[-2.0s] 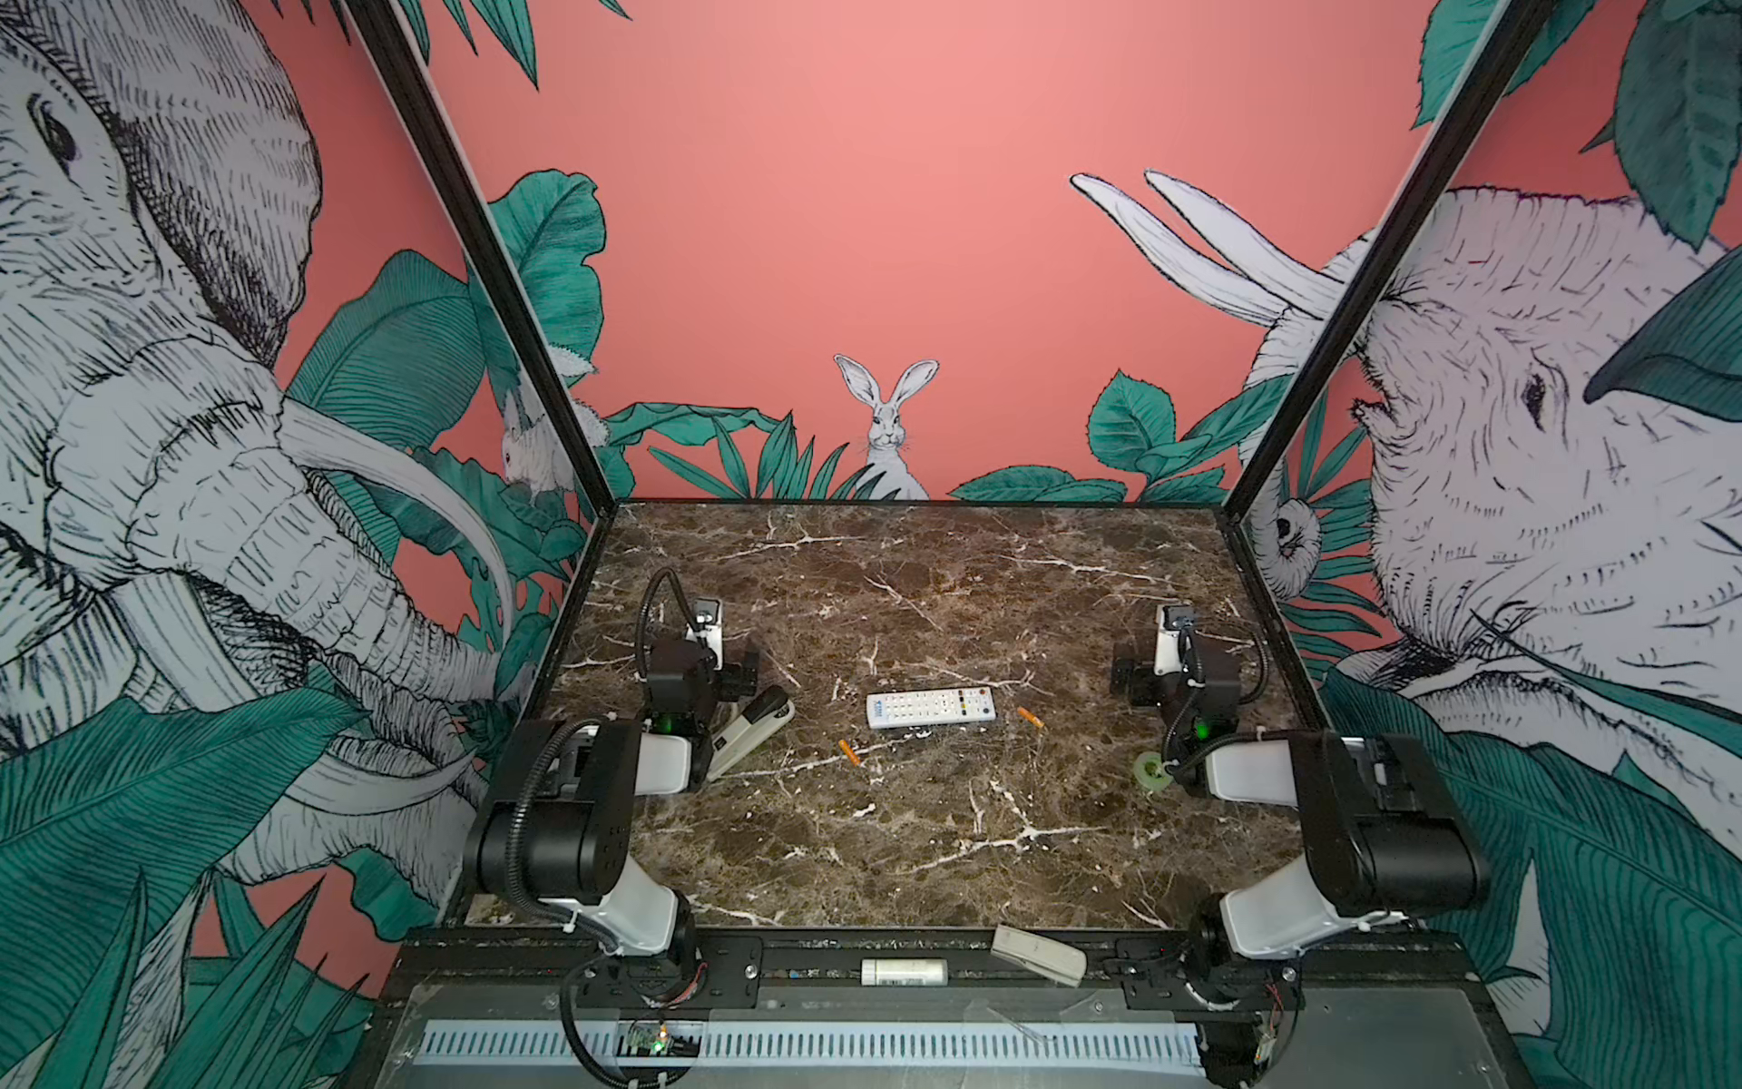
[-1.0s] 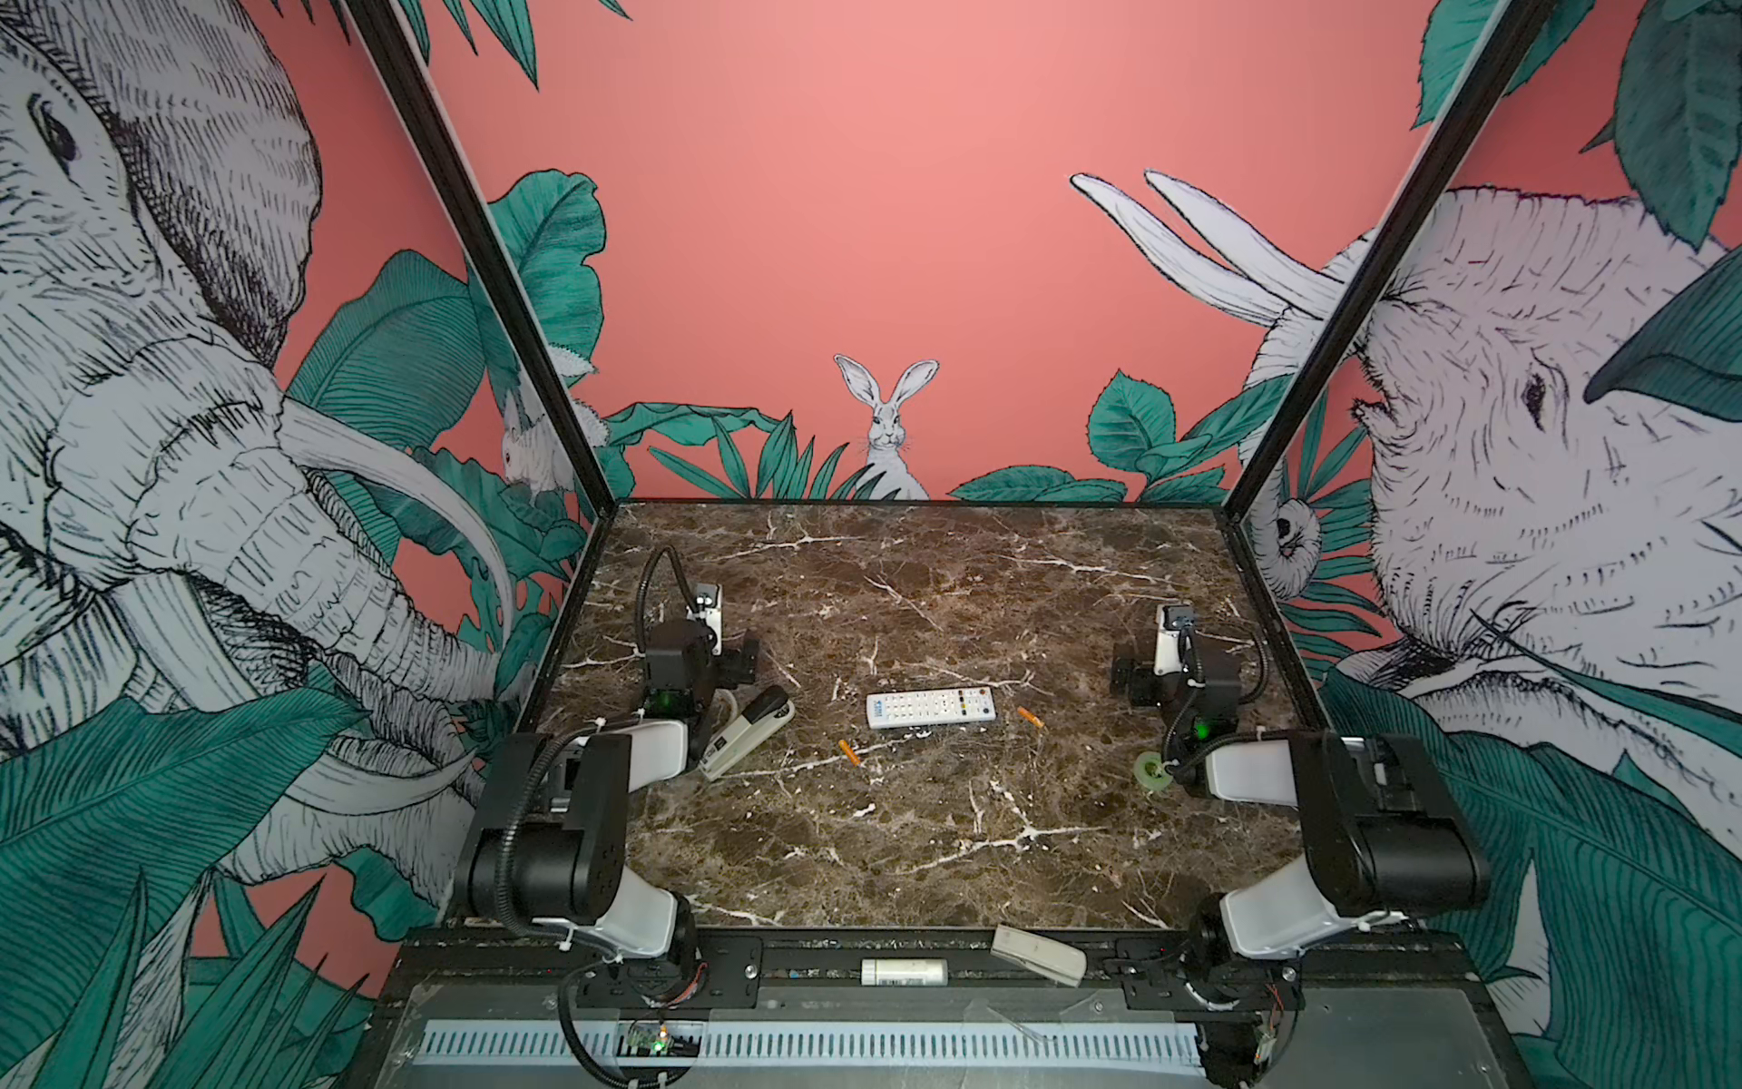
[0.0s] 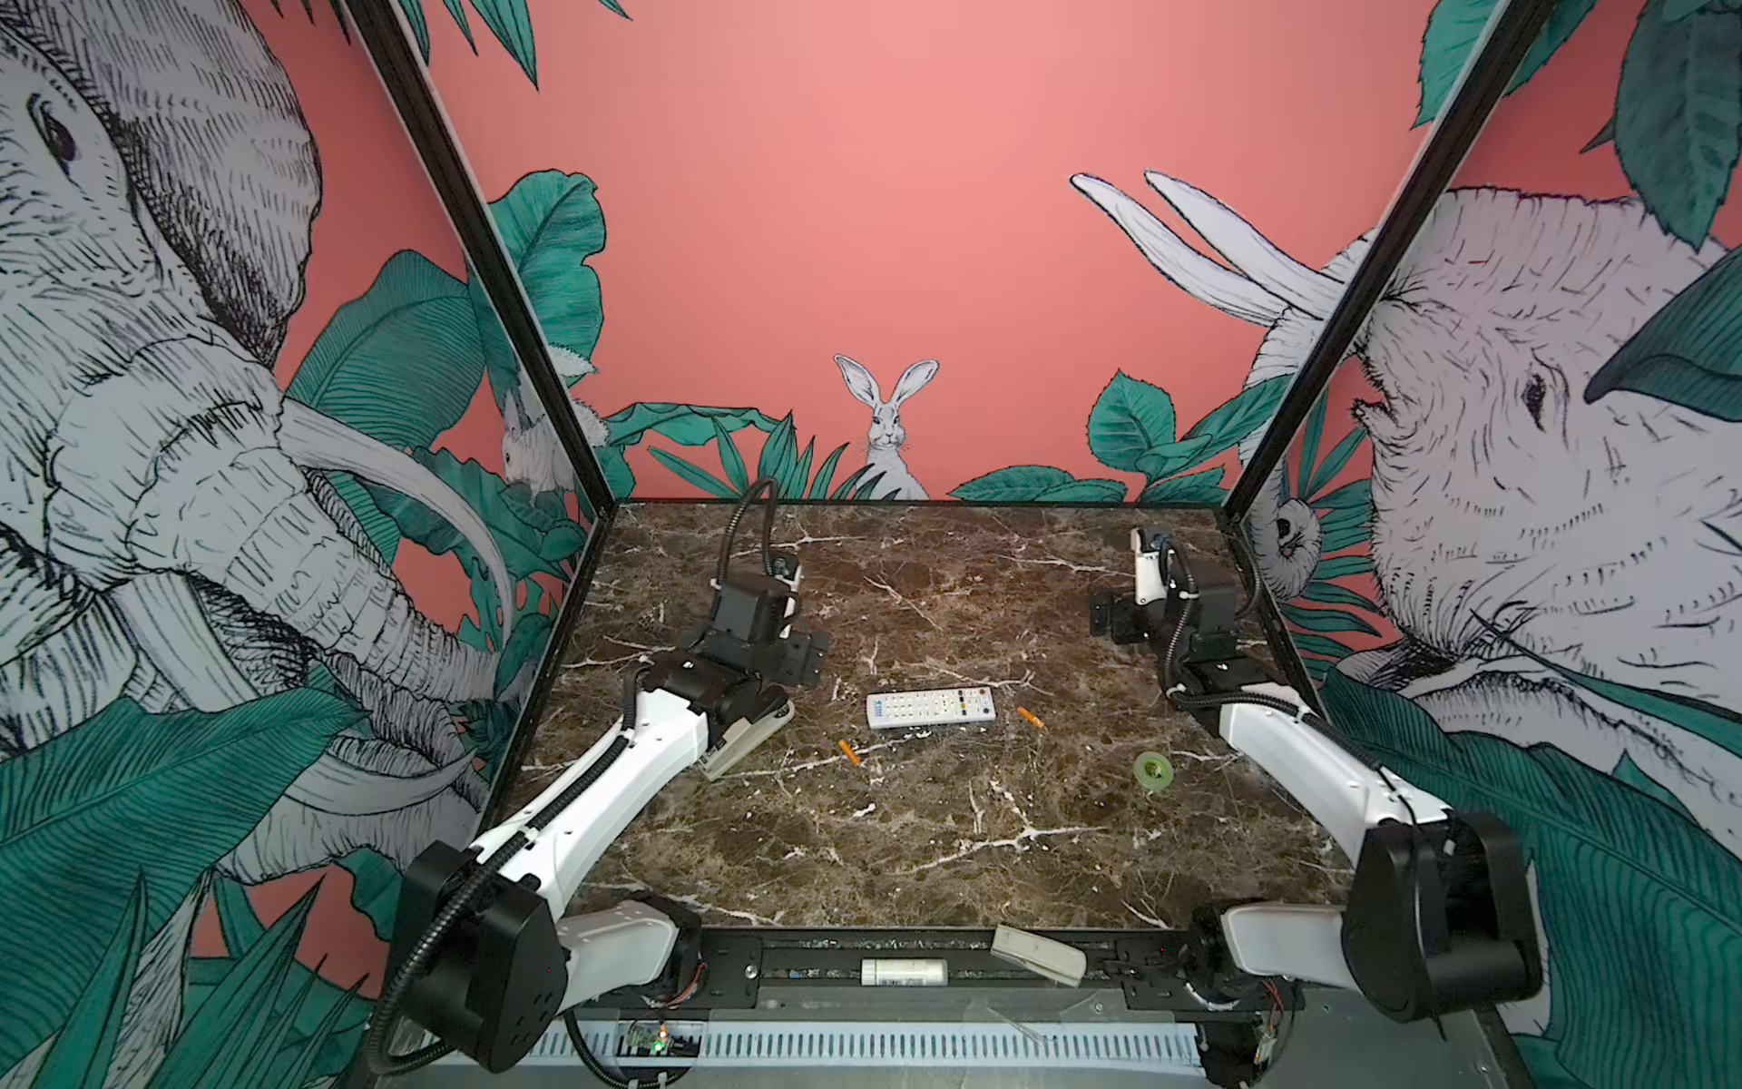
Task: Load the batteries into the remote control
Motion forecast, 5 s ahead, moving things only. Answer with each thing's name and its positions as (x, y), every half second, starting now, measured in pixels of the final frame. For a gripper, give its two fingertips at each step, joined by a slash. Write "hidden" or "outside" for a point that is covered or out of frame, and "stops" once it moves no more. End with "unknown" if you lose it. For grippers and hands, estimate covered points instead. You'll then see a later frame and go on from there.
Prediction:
white remote control: (931, 708) (931, 708) (931, 708) (931, 708) (929, 712) (901, 695) (887, 684) (899, 670) (902, 663) (896, 664) (882, 664)
left gripper: (789, 656)/(822, 659) (843, 691)/(876, 687) (896, 725)/(931, 715) (948, 739)/(967, 709) (967, 729)/(967, 695) (944, 689)/(926, 665) (921, 662)/(893, 649) (926, 640)/(901, 625) (926, 630)/(908, 612) (915, 632)/(901, 615) (902, 626)/(888, 615)
right gripper: (1094, 602)/(1127, 602) (1089, 677)/(1107, 663) (1084, 752)/(1087, 725) (1082, 798)/(1075, 762) (1085, 800)/(1077, 764) (1077, 806)/(1071, 772) (1043, 802)/(1033, 769) (981, 773)/(969, 745) (923, 744)/(917, 724) (874, 721)/(876, 711) (866, 719)/(871, 710)

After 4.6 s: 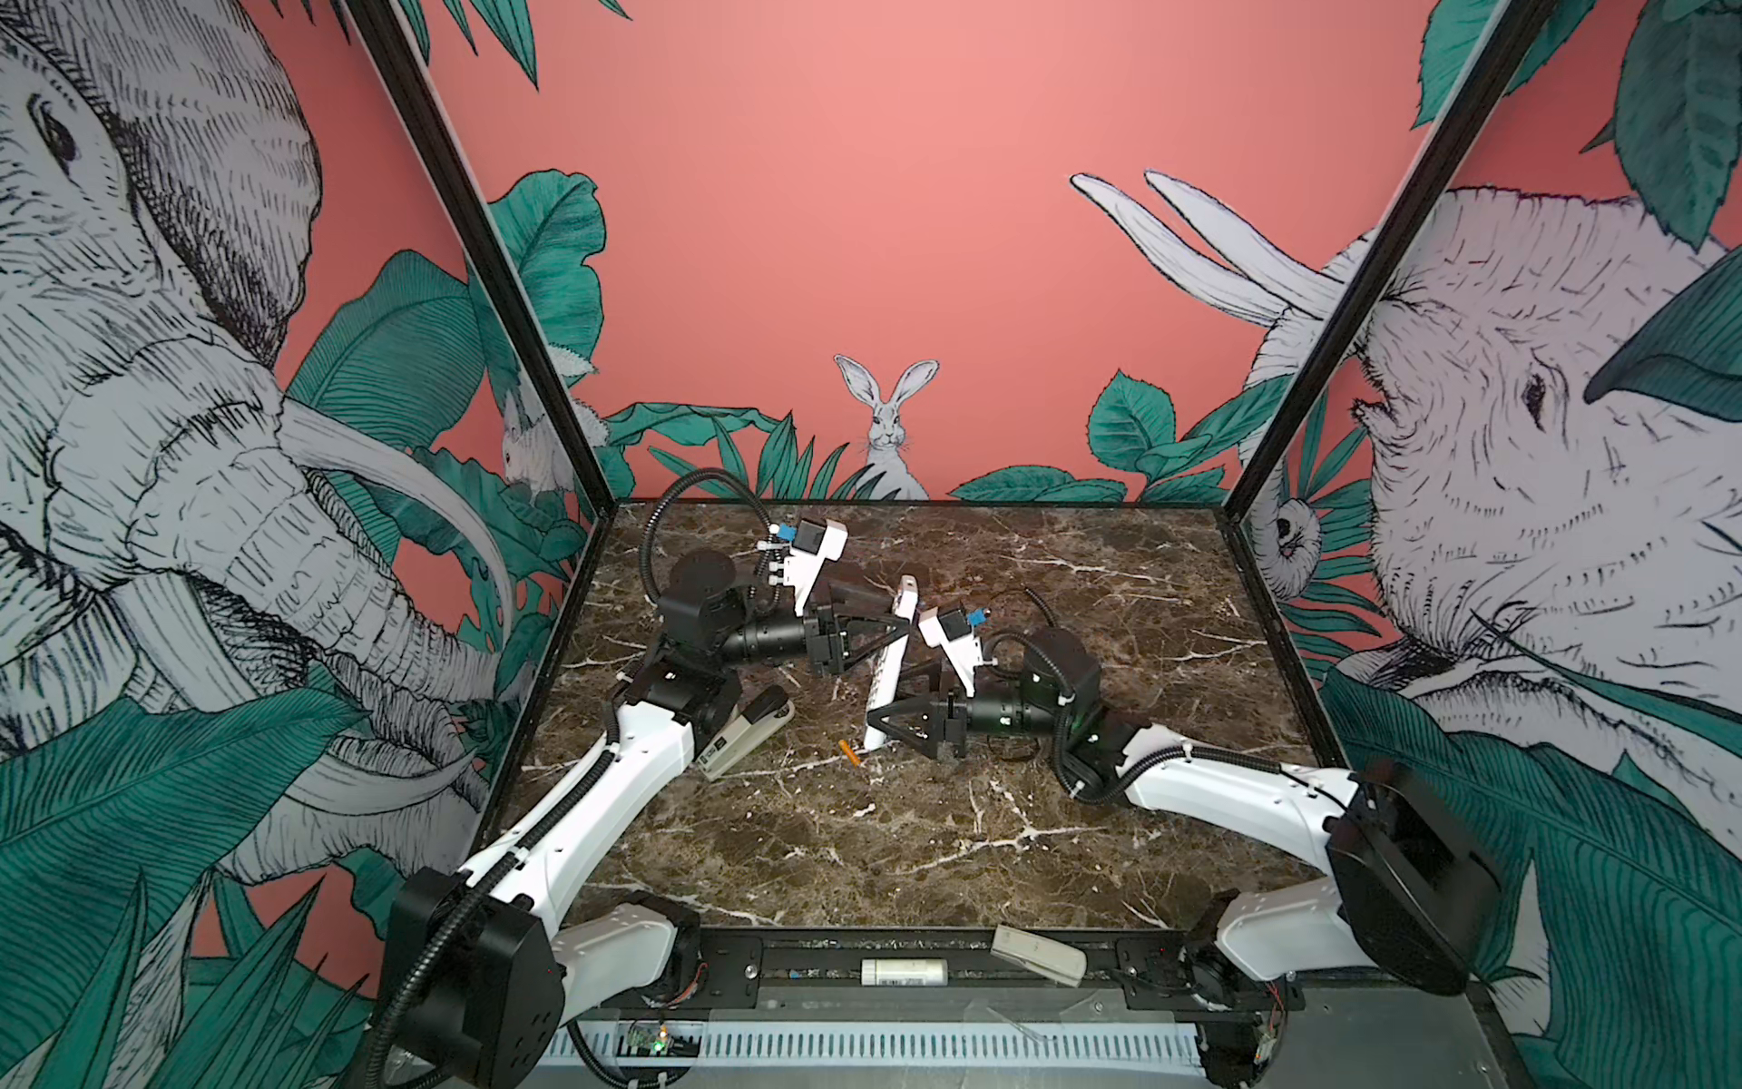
white remote control: (890, 664) (885, 663) (903, 657) (890, 658) (887, 655) (868, 667) (856, 678) (850, 691) (845, 703) stops
white battery cover: hidden hidden (906, 706) (904, 699) (904, 696) (884, 706) (874, 715) (870, 726) stops
left gripper: (909, 629)/(896, 615) (898, 629)/(886, 618) (883, 649)/(879, 634) (890, 652)/(876, 634) (888, 643)/(871, 631) (870, 649)/(854, 643) (857, 657)/(841, 656) (850, 673)/(833, 673) (844, 686)/(828, 687) stops
right gripper: (868, 719)/(874, 708) (869, 717)/(875, 708) (890, 707)/(899, 695) (888, 714)/(904, 697) (893, 719)/(909, 703) (895, 742)/(905, 724) (909, 743)/(913, 721) (912, 734)/(914, 711) (885, 728)/(890, 708) (865, 720)/(872, 704) (859, 718)/(867, 702)

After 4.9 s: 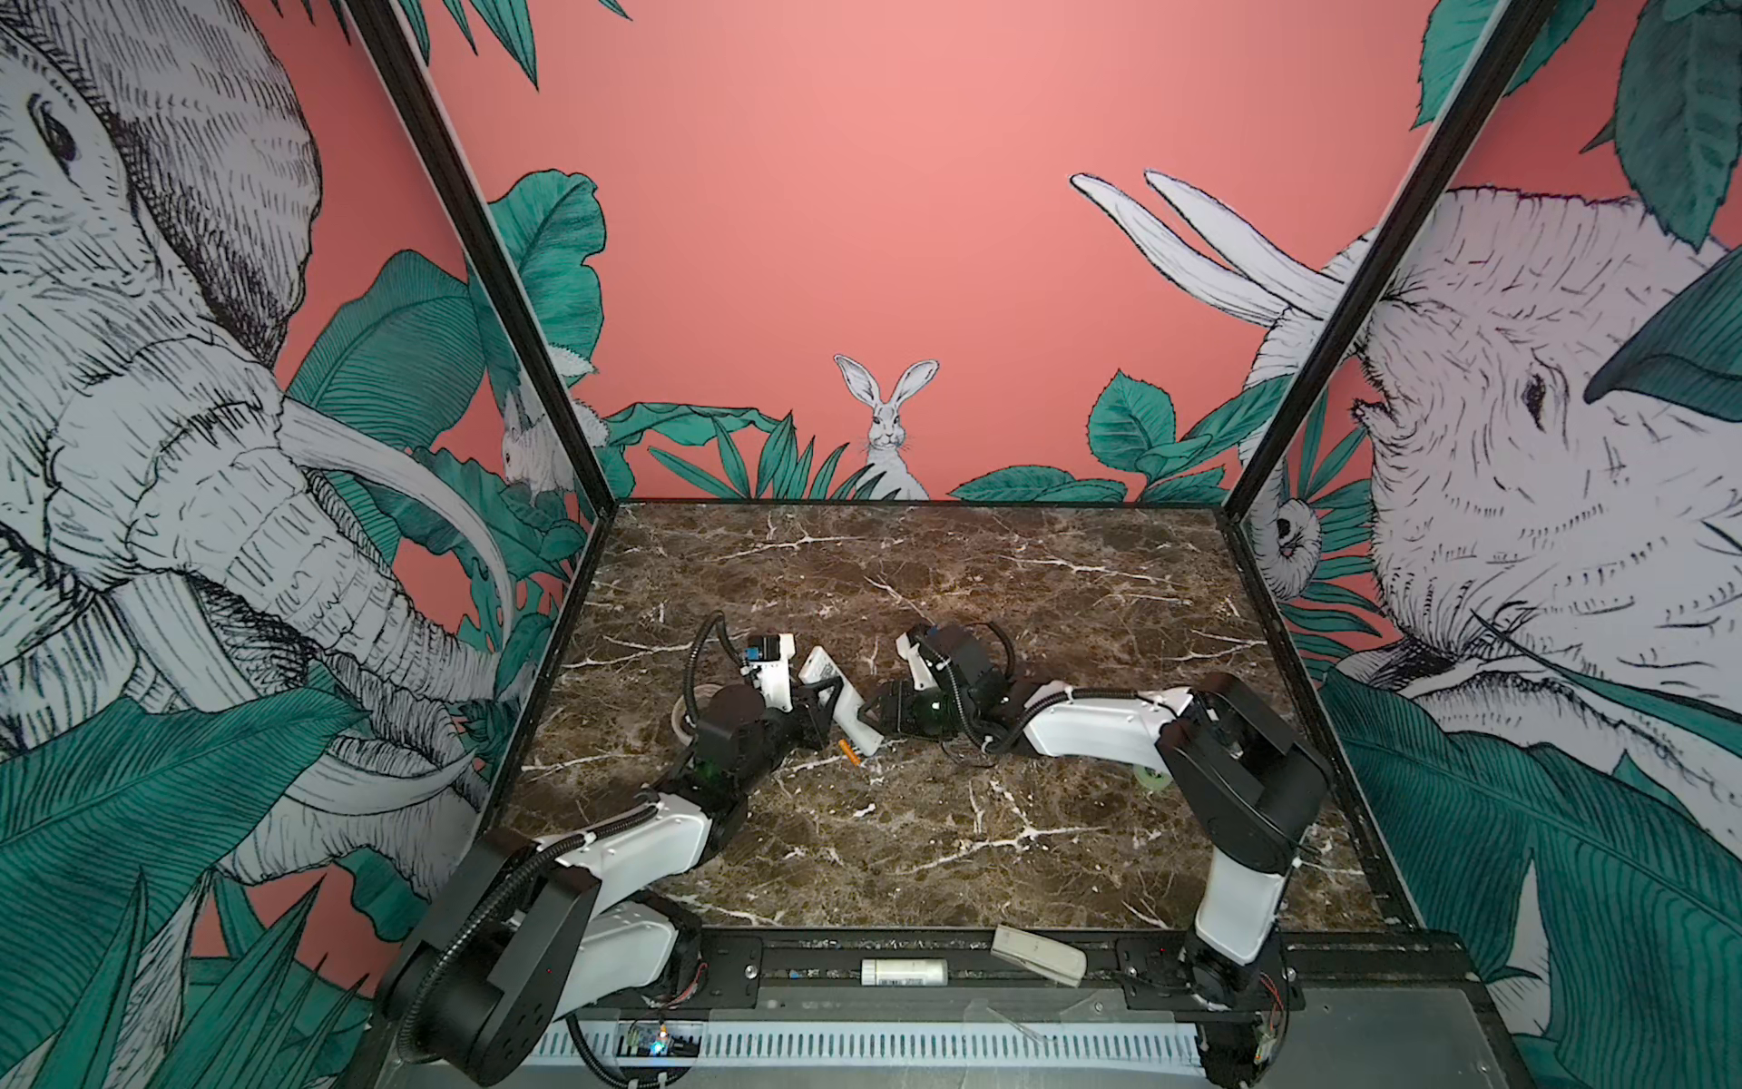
right gripper: (860, 719)/(868, 702) (855, 713)/(863, 700) (849, 709)/(857, 698) (850, 711)/(858, 700) (862, 718)/(870, 709) (872, 724)/(880, 715) (887, 731)/(895, 723) (892, 735)/(900, 724) (888, 735)/(892, 722) (894, 750)/(890, 732) (876, 745)/(877, 729)

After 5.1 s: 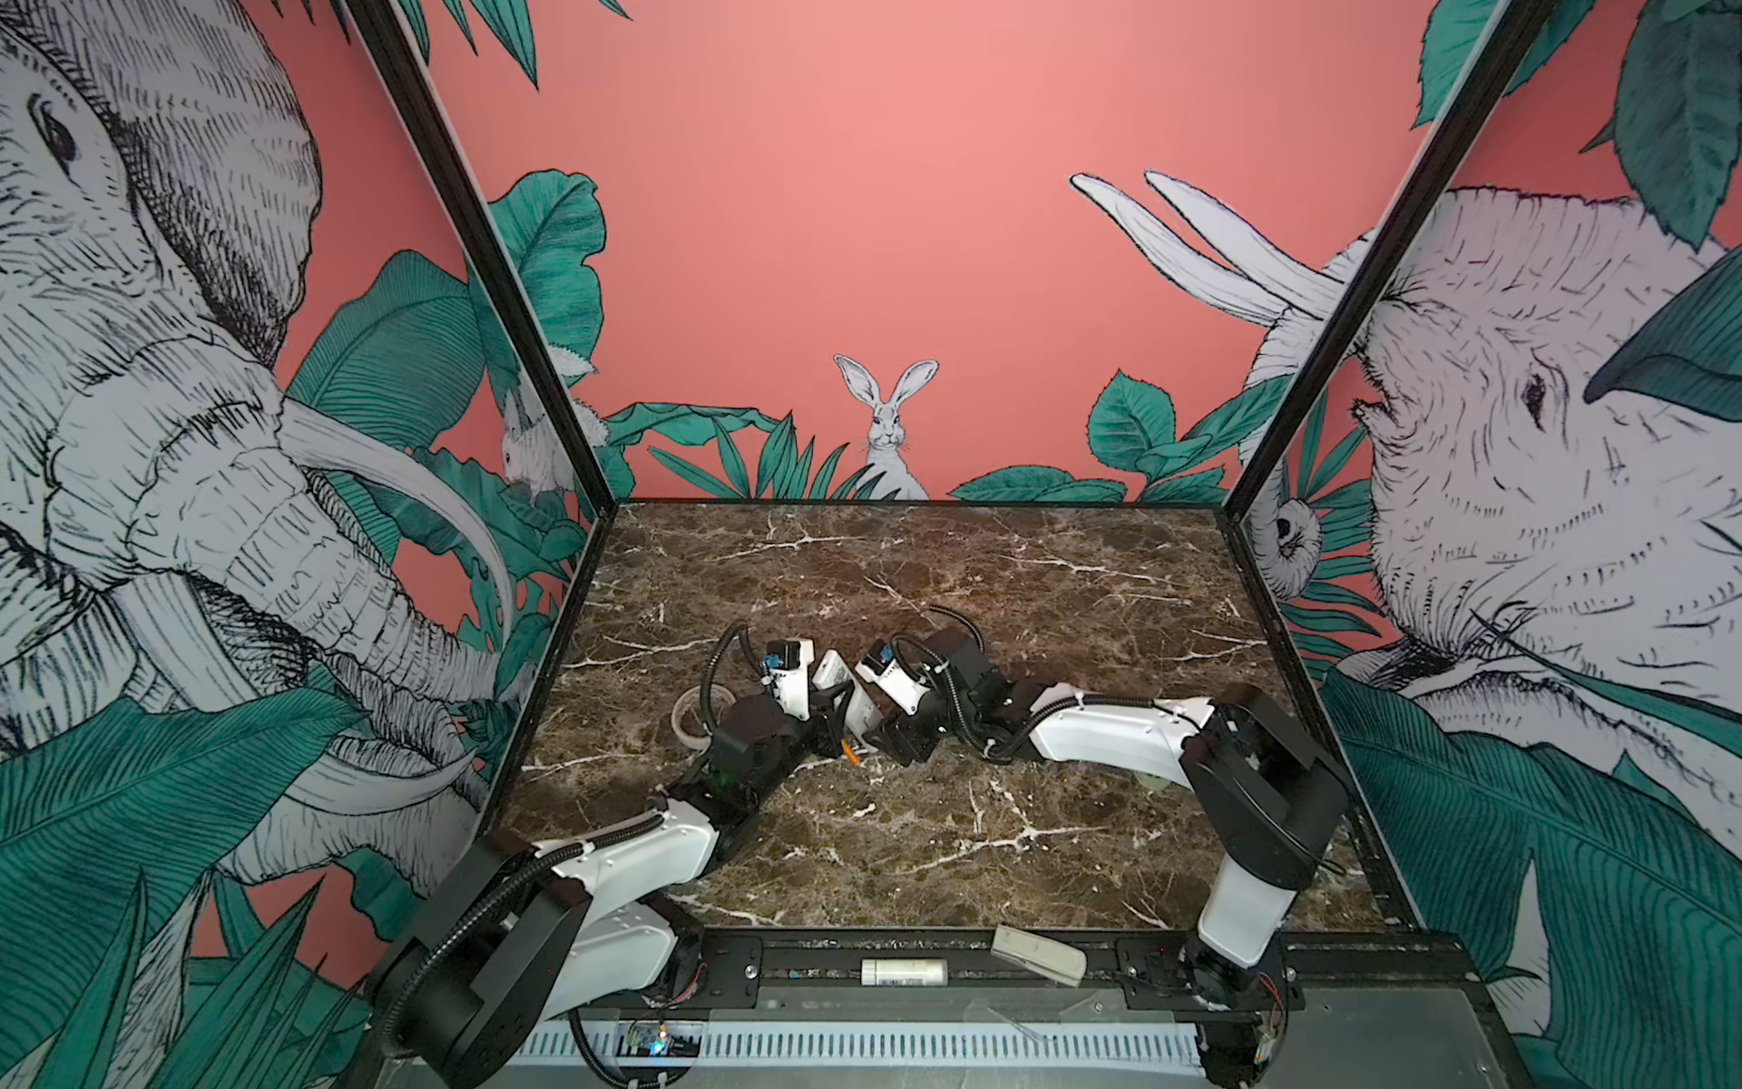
white remote control: (849, 700) (849, 700) (848, 700) (846, 700) (846, 700) (846, 700) (846, 700) (844, 704) (837, 705) (823, 708) (795, 713)
white battery cover: (868, 732) (868, 732) (867, 732) (866, 732) (889, 739) (942, 754) (942, 754) (942, 754) (936, 729) (939, 693) (945, 670)
left gripper: (852, 683)/(836, 683) (852, 683)/(836, 683) (851, 683)/(834, 683) (849, 683)/(833, 683) (849, 683)/(833, 683) (849, 683)/(833, 683) (849, 683)/(833, 683) (847, 688)/(831, 688) (839, 689)/(823, 691) (825, 693)/(808, 694) (800, 697)/(781, 697)
right gripper: (871, 743)/(874, 727) (865, 737)/(872, 725) (863, 732)/(871, 721) (863, 728)/(871, 719) (889, 721)/(892, 707) (934, 705)/(925, 686) (958, 751)/(953, 735) (960, 760)/(946, 742) (956, 739)/(941, 720) (958, 702)/(946, 683) (958, 686)/(945, 667)

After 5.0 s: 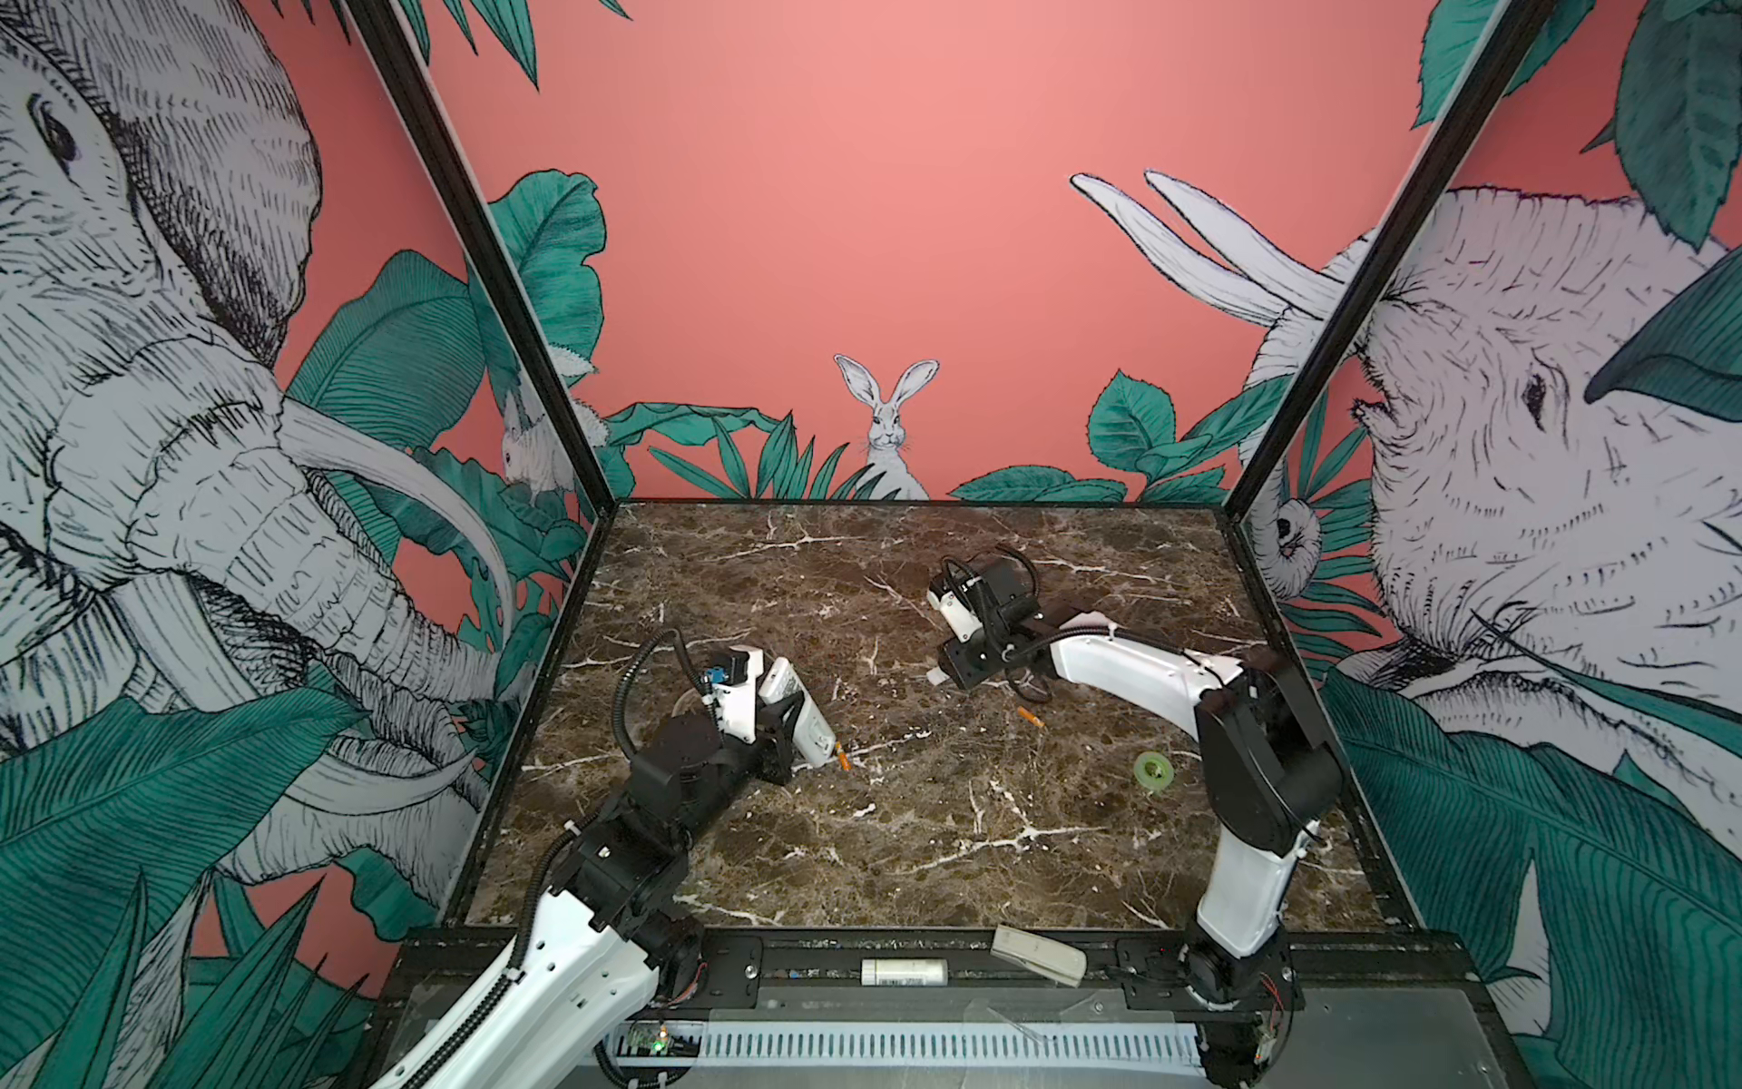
white remote control: (795, 713) (759, 724) (740, 727) (733, 731) (731, 731) (737, 728) (744, 727) (751, 727) (764, 729) (798, 735) (810, 735)
orange battery: (841, 757) (841, 757) (841, 757) hidden hidden hidden hidden (942, 768) (942, 768) (942, 768) hidden
left gripper: (800, 697)/(781, 697) (765, 711)/(746, 711) (749, 716)/(730, 716) (739, 718)/(720, 718) (737, 717)/(717, 717) (742, 715)/(723, 715) (750, 711)/(731, 713) (757, 711)/(738, 713) (769, 713)/(750, 713) (803, 718)/(784, 718) (816, 716)/(797, 719)
right gripper: (958, 686)/(945, 667) (950, 735)/(936, 716) (906, 762)/(890, 741) (868, 770)/(849, 746) (854, 778)/(839, 758) (905, 791)/(891, 772) (964, 799)/(947, 775) (996, 782)/(977, 760) (994, 784)/(975, 762) (968, 797)/(947, 775) (959, 793)/(942, 773)

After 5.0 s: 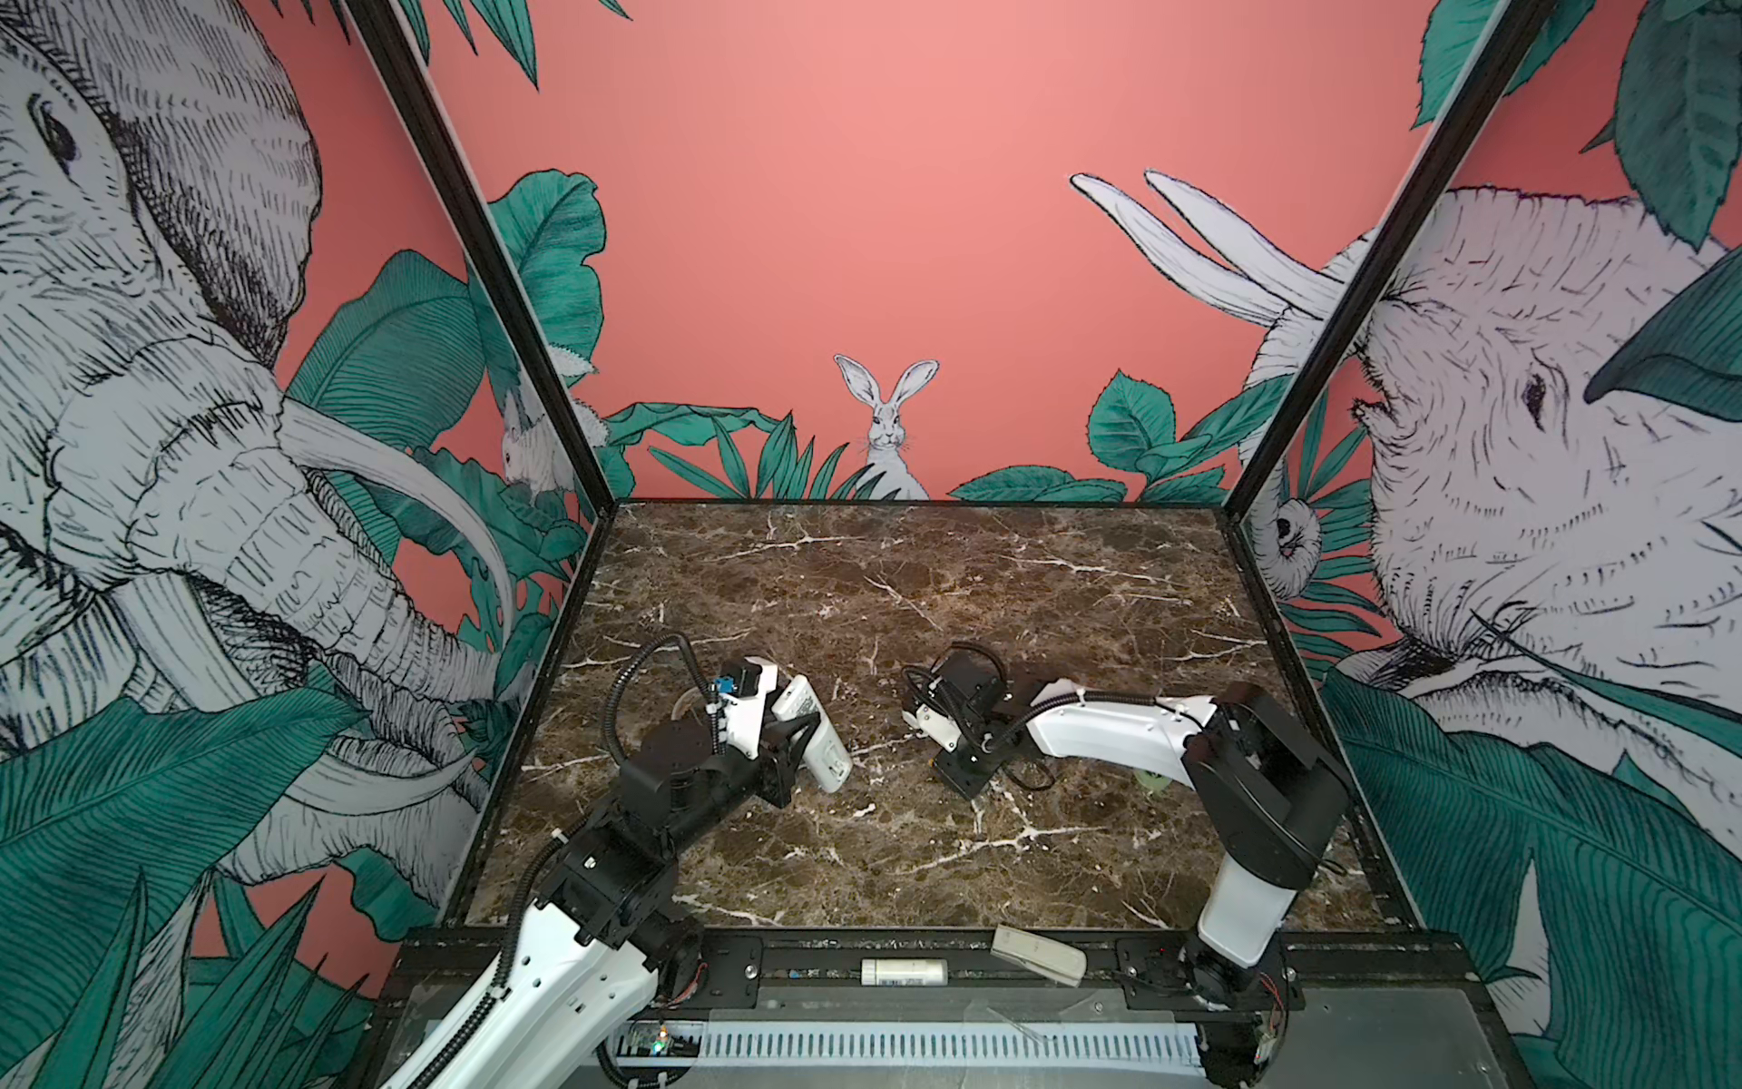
orange battery: hidden hidden (904, 760) (886, 754) (877, 748) (873, 744) (868, 742) stops
right gripper: (958, 792)/(942, 773) (948, 789)/(934, 770) (918, 777)/(912, 761) (897, 770)/(891, 754) (888, 766)/(883, 750) (884, 761)/(878, 745) (880, 758)/(875, 742) stops

